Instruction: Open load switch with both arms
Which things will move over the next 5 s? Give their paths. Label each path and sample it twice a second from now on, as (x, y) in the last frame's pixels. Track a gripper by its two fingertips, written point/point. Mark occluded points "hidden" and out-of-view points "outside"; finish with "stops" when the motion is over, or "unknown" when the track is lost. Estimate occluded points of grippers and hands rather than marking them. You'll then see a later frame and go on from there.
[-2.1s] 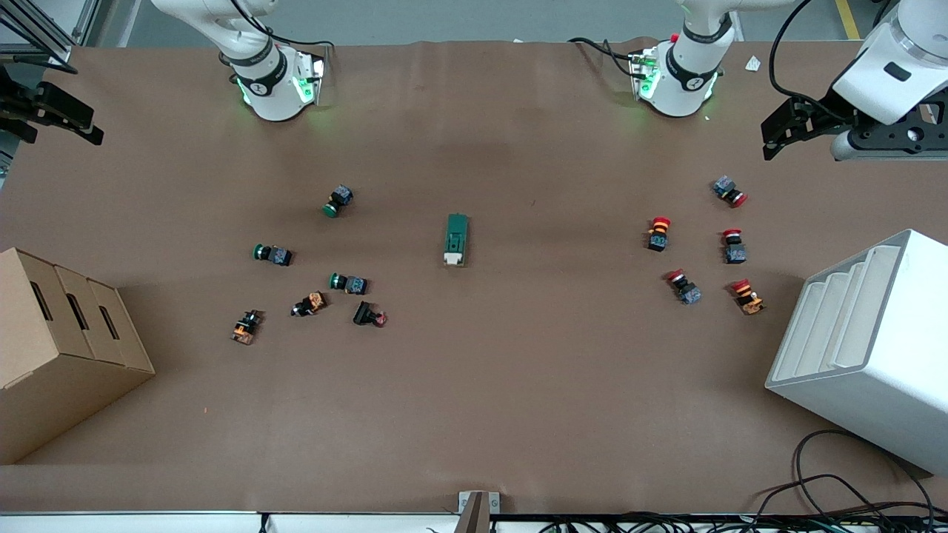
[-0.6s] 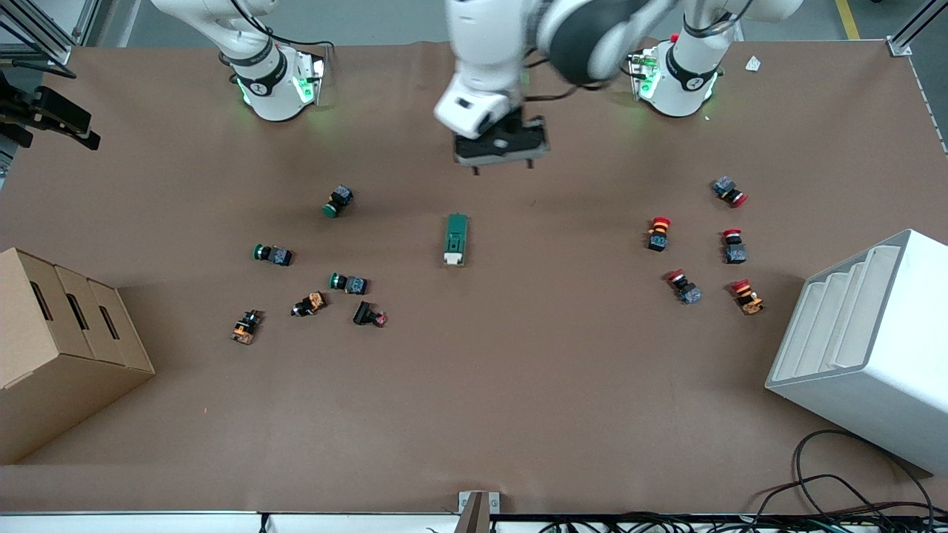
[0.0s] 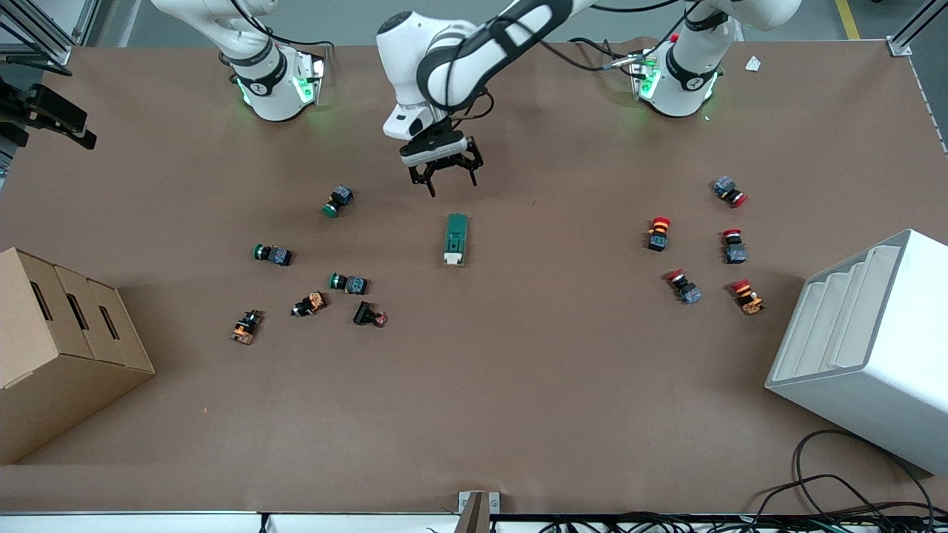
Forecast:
robot's left gripper: (435, 195)/(473, 184) (438, 209)/(474, 203) (439, 216)/(473, 216) (439, 227)/(474, 229) stops
robot's right gripper: (29, 142)/(92, 144) (43, 159)/(105, 161) (105, 190)/(158, 202) (268, 210)/(305, 242) (377, 227)/(393, 269) (427, 245)/(432, 285) (446, 236)/(450, 275) (448, 223)/(453, 261) (445, 210)/(452, 248) (444, 190)/(452, 228) (447, 184)/(454, 222)

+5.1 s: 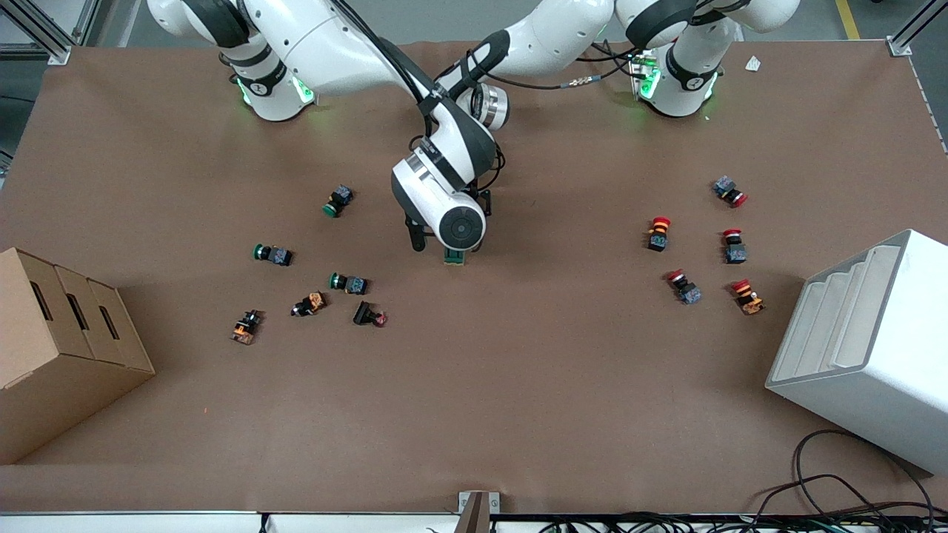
robot's left gripper: (441, 232)/(476, 234) (441, 232)/(476, 234) (441, 232)/(476, 234) (441, 232)/(476, 234) (439, 225)/(475, 222) (426, 219)/(465, 213) (457, 227)/(505, 221) (556, 248)/(613, 245) (623, 248)/(682, 249) (734, 214)/(800, 222) (785, 170)/(851, 172)
robot's right gripper: (447, 183)/(454, 220) (447, 184)/(455, 221) (423, 204)/(436, 241) (328, 245)/(362, 276) (199, 267)/(247, 287) (131, 267)/(182, 273) (79, 255)/(134, 257) (76, 240)/(133, 243) (80, 228)/(137, 230) (59, 208)/(118, 211) (48, 192)/(109, 195)

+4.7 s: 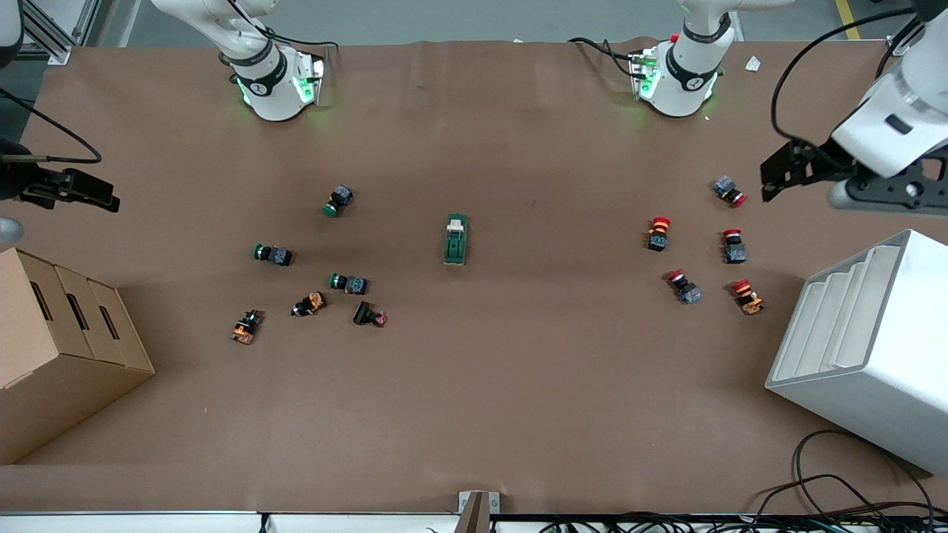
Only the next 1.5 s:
robot's left gripper: (767, 196)/(834, 202) (792, 161)/(858, 161) (775, 143)/(839, 145) (764, 153)/(827, 154)
robot's right gripper: (55, 203)/(115, 206) (45, 182)/(107, 184) (30, 164)/(93, 168) (32, 159)/(95, 162)

